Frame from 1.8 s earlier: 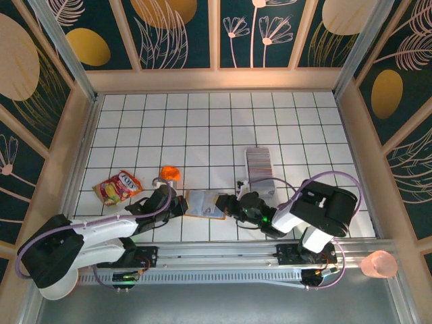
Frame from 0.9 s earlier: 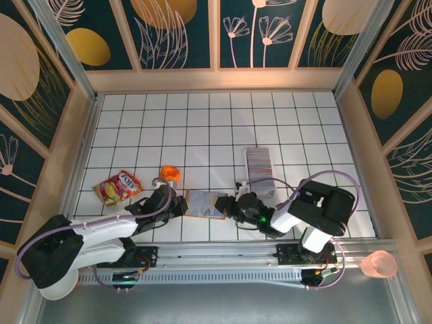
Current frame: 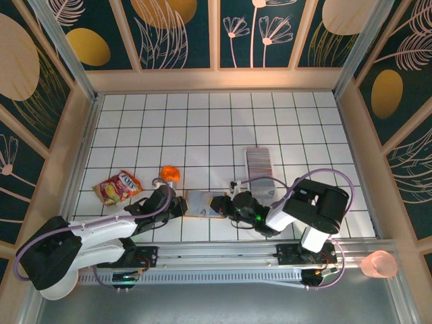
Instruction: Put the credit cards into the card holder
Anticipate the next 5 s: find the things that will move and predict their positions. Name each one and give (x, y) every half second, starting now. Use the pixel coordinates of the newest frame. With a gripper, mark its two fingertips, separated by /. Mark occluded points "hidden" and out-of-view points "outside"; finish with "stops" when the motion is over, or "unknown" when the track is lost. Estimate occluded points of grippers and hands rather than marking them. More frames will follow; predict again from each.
white credit card: (205, 205) (204, 205) (199, 204) stops
robot's right gripper: (210, 201)/(210, 201) (209, 203)/(209, 203) (204, 201)/(204, 201) (198, 200)/(201, 201) (204, 202)/(214, 203) (209, 205)/(219, 207) (200, 203)/(209, 205) (193, 200)/(201, 202) (185, 199)/(193, 201) (206, 201)/(216, 203) (211, 206)/(222, 209)

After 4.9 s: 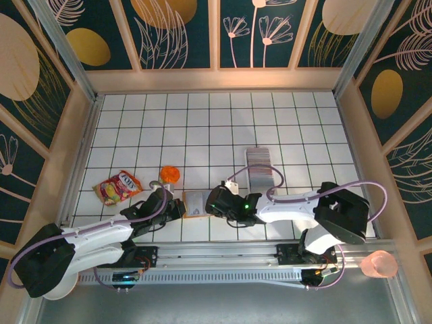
robot's left gripper: (184, 207)/(184, 207) (183, 207)/(183, 207) (183, 207)/(183, 207) (183, 207)/(183, 207) (183, 207)/(183, 207) (178, 204)/(179, 203) (161, 200)/(166, 197) (163, 200)/(173, 196) (172, 200)/(183, 196) stops
robot's right gripper: (210, 205)/(220, 207) (209, 206)/(219, 208) (199, 206)/(209, 208) (197, 204)/(206, 206) (193, 203)/(203, 206) (185, 202)/(194, 205) (169, 194)/(178, 196) (200, 150)/(212, 143) (262, 196)/(263, 175) (263, 193)/(262, 171) (261, 190)/(259, 170)

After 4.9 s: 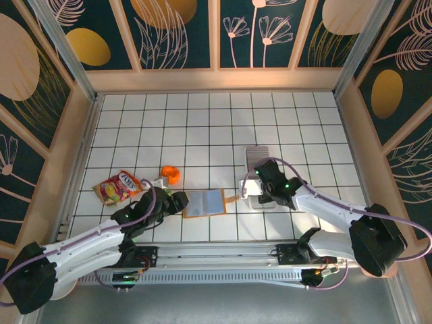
white credit card: hidden hidden hidden hidden hidden (246, 160) (227, 182) (210, 199) (207, 200) (209, 200) (211, 201)
robot's left gripper: (175, 200)/(186, 196) (178, 200)/(185, 197) (179, 199)/(184, 198) (179, 200)/(183, 198) (179, 199)/(183, 197) (177, 201)/(183, 199) (181, 204)/(183, 203) (182, 205)/(184, 204) stops
robot's right gripper: (261, 191)/(259, 171) (261, 187)/(260, 173) (262, 186)/(261, 179) (262, 184)/(261, 182) (263, 189)/(263, 189) (250, 164)/(250, 163) (221, 195)/(221, 195) (212, 197)/(212, 197) (209, 199)/(209, 199) (210, 194)/(210, 194) (213, 199)/(213, 199)

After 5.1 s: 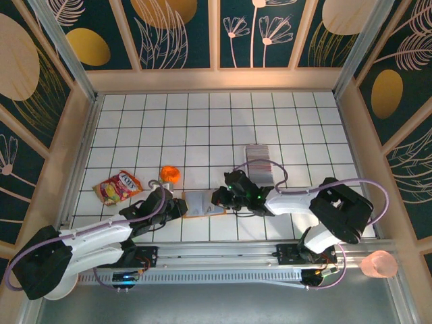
white credit card: (211, 202) (207, 200) (209, 201) (209, 202) (210, 201) (211, 201) (210, 201) (209, 202) (206, 204) (203, 205) (196, 203)
robot's right gripper: (212, 200)/(212, 200) (209, 198)/(209, 198) (211, 200)/(211, 200) (212, 201)/(212, 201) (211, 202)/(211, 202) (215, 199)/(215, 199) (213, 199)/(213, 199) (211, 200)/(211, 200) (209, 203)/(209, 203) (207, 204)/(208, 204) (199, 202)/(199, 202)

